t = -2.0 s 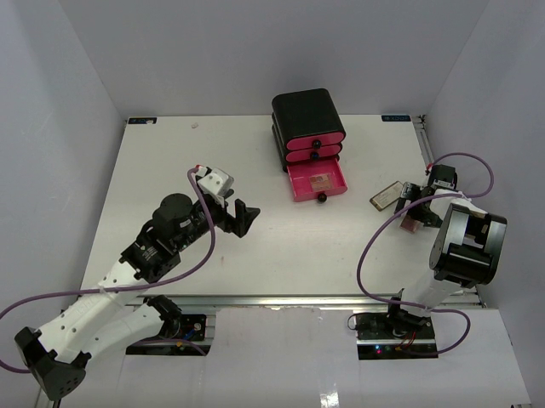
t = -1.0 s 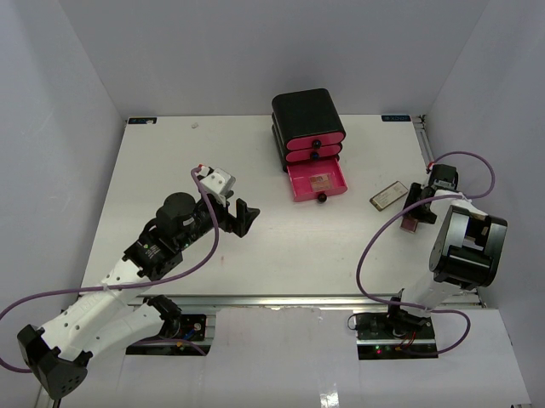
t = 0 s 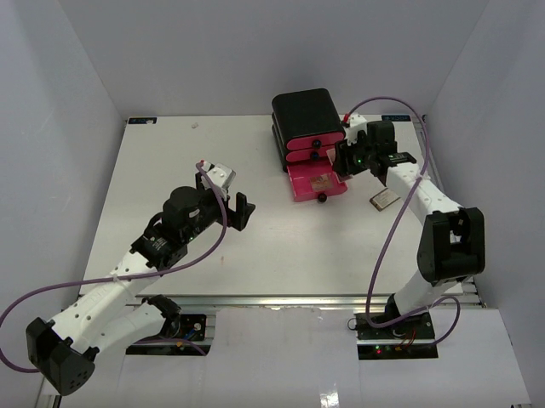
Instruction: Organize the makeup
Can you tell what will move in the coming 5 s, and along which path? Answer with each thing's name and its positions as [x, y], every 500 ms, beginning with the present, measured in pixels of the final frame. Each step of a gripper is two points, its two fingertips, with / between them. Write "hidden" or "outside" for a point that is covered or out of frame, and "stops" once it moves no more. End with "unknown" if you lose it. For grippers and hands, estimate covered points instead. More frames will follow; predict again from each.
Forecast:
pink blush palette: [339, 165] [320, 174] hidden hidden hidden hidden [314, 174] stops
robot's right gripper: [334, 168]/[346, 163] [319, 182]/[327, 171] [318, 173]/[320, 159] [314, 177]/[314, 164] [314, 181]/[313, 167] [313, 181]/[314, 163] [333, 170]/[341, 152] [372, 184]/[395, 182] [375, 189]/[399, 196] [377, 190]/[401, 199] [382, 190]/[396, 196]

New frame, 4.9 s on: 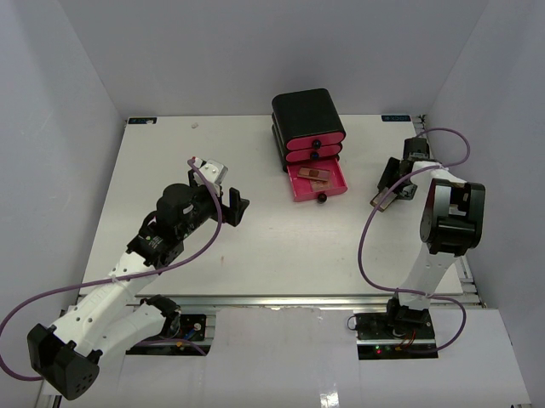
gold-edged beige palette: [387, 196] [383, 196] [383, 196] [383, 196] [383, 196] [384, 197] [383, 196] [379, 196] [372, 188] [337, 176] [314, 174]
robot's right gripper: [380, 190]/[398, 197] [387, 183]/[390, 184] [371, 178]/[394, 182] [371, 186]/[395, 192] [373, 193]/[396, 199] [377, 193]/[392, 197] [374, 192]/[390, 196] [372, 192]/[386, 195] [367, 185]/[382, 186] [326, 177]/[339, 168] [306, 171]/[313, 156]

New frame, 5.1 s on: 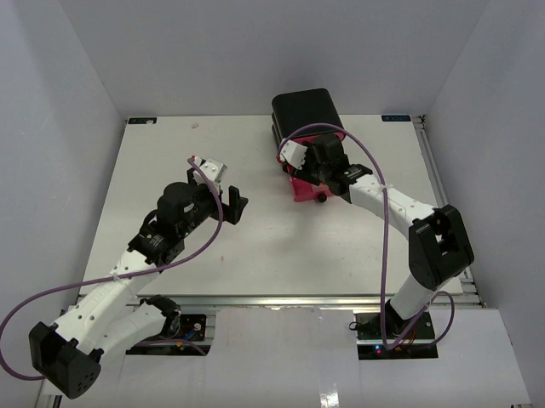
robot's right gripper: [307, 171]/[313, 155] [309, 173]/[313, 157] [312, 180]/[315, 165] [313, 181]/[317, 161] [310, 179]/[315, 157] [321, 176]/[329, 154] [326, 174]/[330, 165] [323, 173]/[328, 166] [320, 176]/[326, 168] [321, 172]/[326, 164] [322, 171]/[329, 162]

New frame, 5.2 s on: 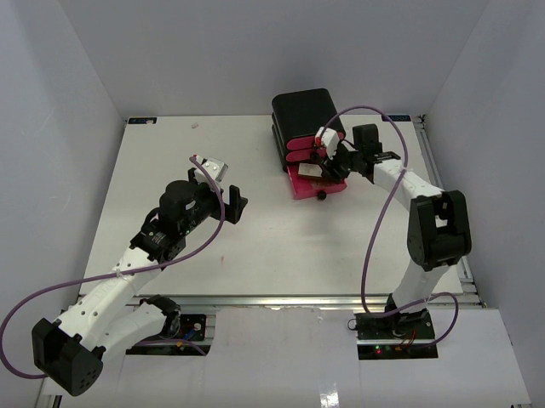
pink drawer with black knob: [317, 178] [317, 178] [316, 174] [312, 162] [309, 154] [309, 153] [309, 153] [309, 151] stops
robot's right gripper: [321, 176]/[327, 164] [331, 207]/[331, 194] [326, 203]/[325, 190] [320, 187]/[323, 174] [314, 183]/[322, 161] [313, 184]/[321, 161] [315, 189]/[316, 178] [314, 186]/[314, 175] [313, 186]/[314, 168] [324, 185]/[329, 162] [368, 182]/[392, 170]

